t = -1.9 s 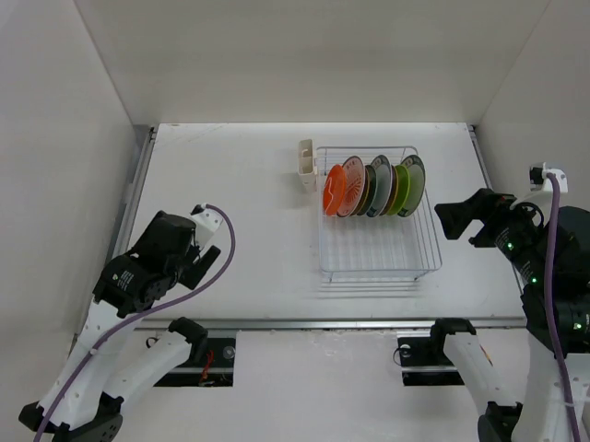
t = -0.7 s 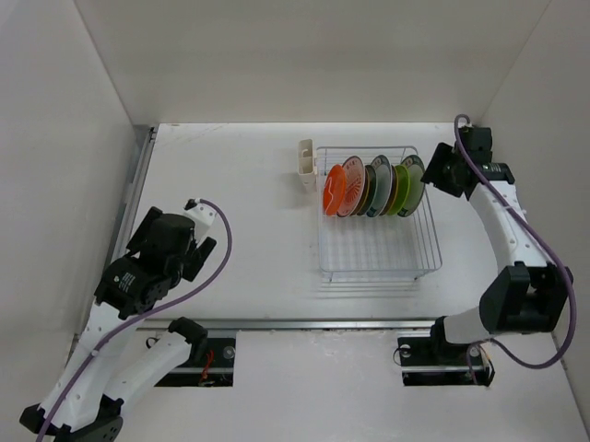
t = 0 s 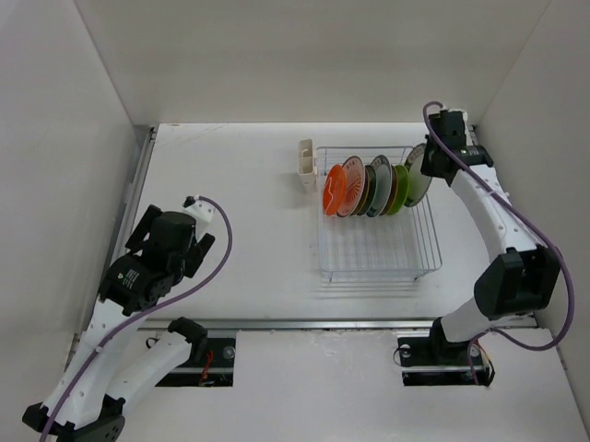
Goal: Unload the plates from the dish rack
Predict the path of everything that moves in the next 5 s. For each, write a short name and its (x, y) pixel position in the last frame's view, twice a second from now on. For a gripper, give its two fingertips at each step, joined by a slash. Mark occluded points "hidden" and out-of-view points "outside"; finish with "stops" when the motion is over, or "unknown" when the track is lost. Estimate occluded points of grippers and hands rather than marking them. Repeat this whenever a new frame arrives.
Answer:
white plate with green lettered rim: (418, 175) (441, 131) (300, 195) (240, 215) (236, 233) stops
lime green plate: (397, 190) (397, 190) (397, 190) (397, 190) (397, 190) (397, 190) (397, 190) (397, 190) (413, 163) (390, 157) (295, 201)
robot's left gripper: (146, 233)/(184, 252) (164, 213)/(204, 233) (183, 205)/(223, 219) (155, 224)/(197, 234) (152, 226)/(195, 235) (144, 240)/(184, 250) (137, 243)/(177, 253) (137, 244)/(177, 253) (139, 245)/(179, 255) (174, 224)/(213, 242) (224, 217)/(253, 233)
robot's right gripper: (433, 169)/(434, 169) (465, 136)/(466, 137) (325, 186)/(325, 186) (263, 216)/(264, 216) (254, 228)/(268, 231) (290, 178)/(318, 183) (399, 175)/(418, 183) (402, 176)/(417, 182) (415, 184)/(415, 184) (430, 149)/(431, 150) (301, 214)/(301, 214)

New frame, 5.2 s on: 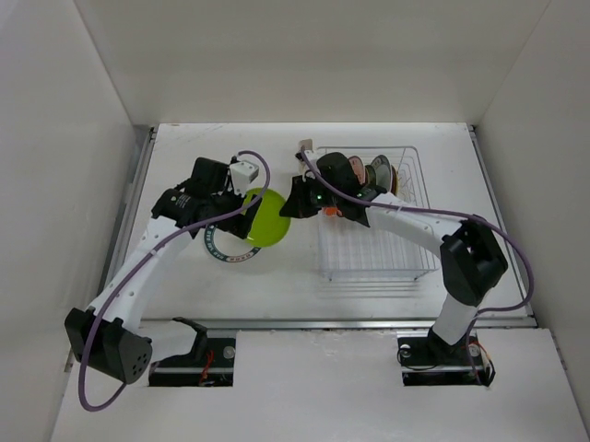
lime green plate: (264, 217) (262, 231) (261, 228) (260, 225) (259, 223) (183, 189) (168, 200) (172, 206) stops
yellow patterned plate with brown rim: (388, 191) (388, 191) (388, 191) (388, 191) (388, 191) hidden (388, 191) (388, 191) (388, 191) (388, 191) (395, 181)
robot's left gripper: (223, 214)/(250, 228) (222, 217)/(243, 225) (241, 225)/(255, 230) (249, 231)/(251, 231) (242, 226)/(245, 226) (170, 199)/(172, 198) (159, 211)/(161, 209) (156, 231)/(169, 218) (134, 224)/(162, 205) (112, 219)/(151, 212) (113, 228)/(153, 225)
robot's right gripper: (281, 213)/(281, 213) (280, 224)/(280, 224) (281, 222)/(281, 222) (282, 222)/(282, 222) (280, 217)/(296, 212) (297, 183)/(318, 178) (312, 183)/(333, 176) (321, 185)/(343, 177) (370, 162)/(403, 172) (402, 169)/(418, 174) (394, 184)/(404, 187)

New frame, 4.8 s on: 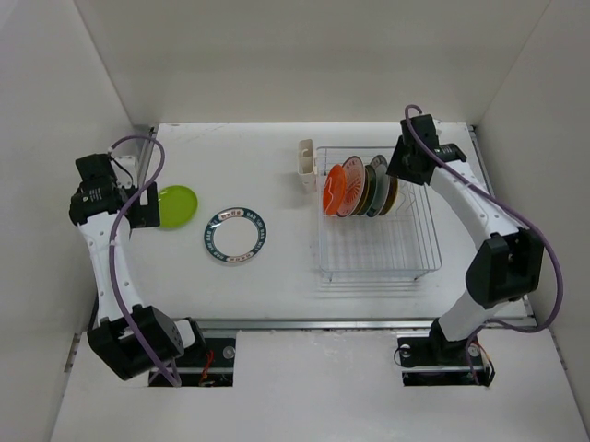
yellow patterned plate with brown rim: (388, 191) (403, 168) (400, 148) (300, 185) (247, 207) (243, 213) (236, 212) (190, 204) (168, 202) stops
robot's left gripper: (112, 225)/(153, 222) (114, 230)/(155, 228) (143, 227)/(179, 227) (196, 215)/(221, 217) (207, 216)/(232, 219) (228, 217)/(230, 217) (221, 215)/(224, 215) (162, 205)/(165, 203) (151, 210)/(161, 200) (147, 225)/(170, 211) (129, 209)/(162, 205)
robot's right gripper: (394, 173)/(410, 178) (399, 188)/(401, 189) (439, 136)/(441, 137) (290, 200)/(292, 199) (260, 208)/(261, 207) (258, 213)/(259, 213) (253, 217)/(268, 213) (266, 194)/(286, 189) (276, 196)/(296, 187) (286, 193)/(309, 185) (384, 159)/(413, 172)

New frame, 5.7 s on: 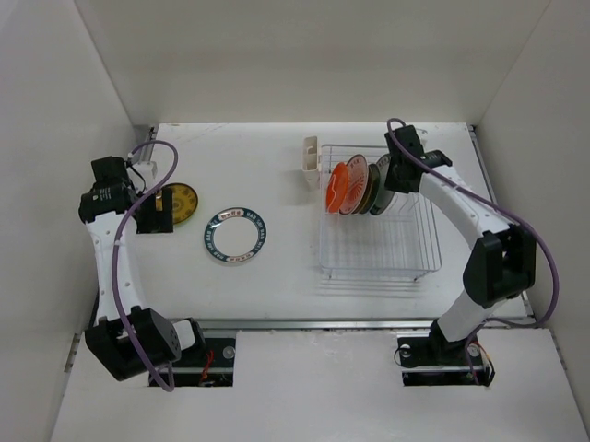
white plate with green lettered rim: (383, 184) (360, 141) (263, 205) (238, 229) (237, 232) stops
teal plate with blue pattern: (370, 189) (370, 189) (370, 189) (370, 189) (370, 189) (370, 189) (370, 189) (373, 186) (353, 182) (293, 179) (231, 217)
robot's left gripper: (135, 230)/(169, 229) (139, 234)/(173, 233) (140, 235)/(174, 232) (139, 235)/(173, 232) (139, 235)/(173, 232) (139, 236)/(173, 233) (139, 236)/(173, 233) (139, 237)/(173, 233) (140, 237)/(174, 234) (167, 228)/(197, 226) (181, 226)/(205, 223)
robot's right gripper: (397, 188)/(397, 188) (412, 134)/(413, 134) (263, 213)/(263, 213) (245, 221)/(268, 221) (246, 235)/(273, 230) (338, 155)/(364, 160) (382, 183)/(395, 187) (380, 191)/(384, 193) (410, 161)/(411, 162) (310, 182)/(311, 182) (243, 214)/(243, 214)

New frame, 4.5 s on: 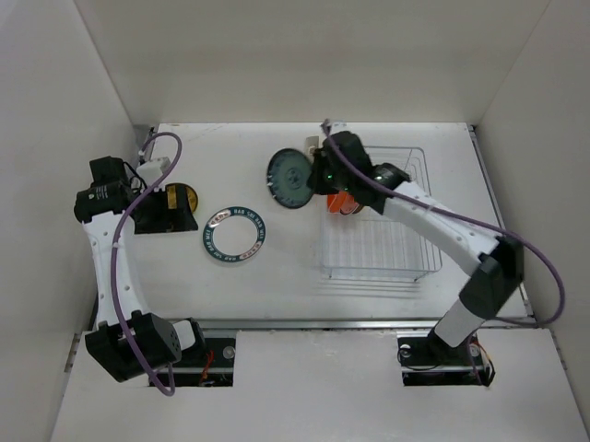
teal plate with blue pattern: (291, 179) (230, 217) (223, 217) (215, 213) (185, 199) (164, 203) (173, 203) stops
robot's left gripper: (167, 228)/(197, 226) (181, 226)/(205, 223) (198, 224)/(202, 224) (204, 223)/(206, 222) (159, 208)/(161, 207) (147, 216)/(156, 205) (147, 224)/(171, 209) (120, 215)/(154, 208) (125, 226)/(159, 221) (128, 232)/(161, 227) (127, 231)/(161, 226)
robot's right gripper: (309, 182)/(310, 182) (242, 214)/(243, 214) (234, 219)/(234, 219) (228, 220)/(240, 217) (244, 198)/(264, 195) (258, 194)/(280, 188) (278, 187)/(305, 185) (387, 165)/(402, 173) (371, 189)/(384, 193) (381, 177)/(393, 183) (372, 184)/(385, 189)

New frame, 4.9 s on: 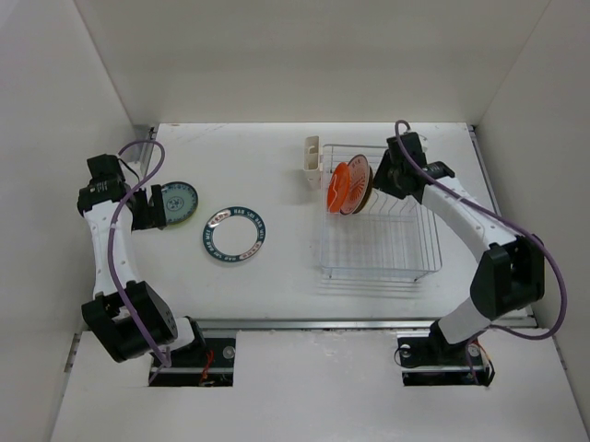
yellow patterned plate with brown rim: (363, 189) (363, 189) (379, 162) (344, 169) (239, 213) (210, 228) (213, 225) (192, 211) (161, 200) (172, 202) (172, 202)
robot's left gripper: (127, 231)/(161, 226) (130, 237)/(163, 232) (132, 237)/(164, 232) (166, 223)/(195, 222) (180, 228)/(206, 226) (188, 230)/(202, 227) (203, 231)/(206, 230) (164, 201)/(166, 200) (150, 208)/(156, 200) (147, 214)/(176, 200) (115, 206)/(153, 196)
robot's right gripper: (375, 185)/(387, 190) (368, 191)/(376, 194) (393, 166)/(395, 166) (336, 173)/(337, 173) (233, 225)/(234, 225) (225, 226)/(226, 225) (230, 228)/(233, 228) (231, 216)/(249, 213) (260, 190)/(283, 183) (290, 181)/(320, 179) (362, 169)/(391, 178)

